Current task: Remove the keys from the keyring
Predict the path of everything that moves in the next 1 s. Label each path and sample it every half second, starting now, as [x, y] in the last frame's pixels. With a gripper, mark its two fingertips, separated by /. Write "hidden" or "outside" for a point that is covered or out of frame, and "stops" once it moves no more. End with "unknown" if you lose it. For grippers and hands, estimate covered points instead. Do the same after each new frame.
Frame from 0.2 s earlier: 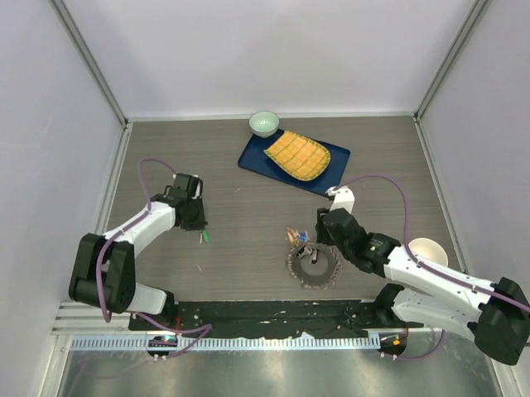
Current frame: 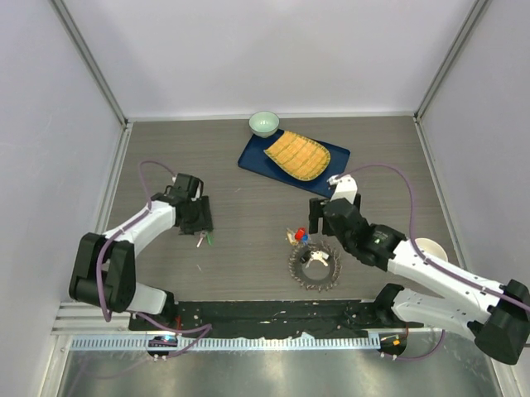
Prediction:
robot's left gripper: [194, 232]/[210, 229] [199, 186]/[224, 187] [209, 182]/[230, 190]
robot's right gripper: [312, 217]/[339, 213] [330, 188]/[361, 191] [336, 192]/[365, 192]

